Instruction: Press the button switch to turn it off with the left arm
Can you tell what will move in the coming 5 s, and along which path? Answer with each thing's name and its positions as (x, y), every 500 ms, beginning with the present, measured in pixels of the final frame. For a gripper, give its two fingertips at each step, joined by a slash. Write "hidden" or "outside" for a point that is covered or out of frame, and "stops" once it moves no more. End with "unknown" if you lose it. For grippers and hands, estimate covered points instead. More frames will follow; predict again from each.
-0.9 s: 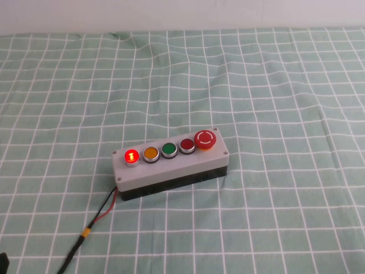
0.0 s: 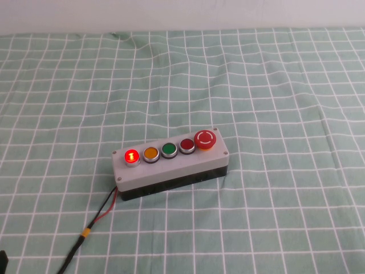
robot's left gripper: (2, 258)/(2, 258) outside outside outside outside outside (100, 106)/(100, 106) (126, 145)/(126, 145) (135, 154)/(135, 154) (113, 93)/(113, 93) outside

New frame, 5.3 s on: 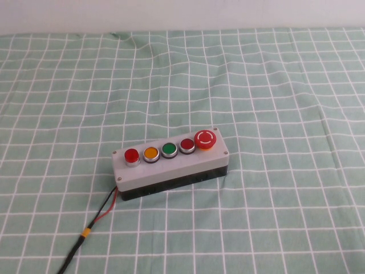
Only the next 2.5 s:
robot's left gripper: outside outside outside outside (3, 261)/(3, 261) (3, 261)/(3, 261)

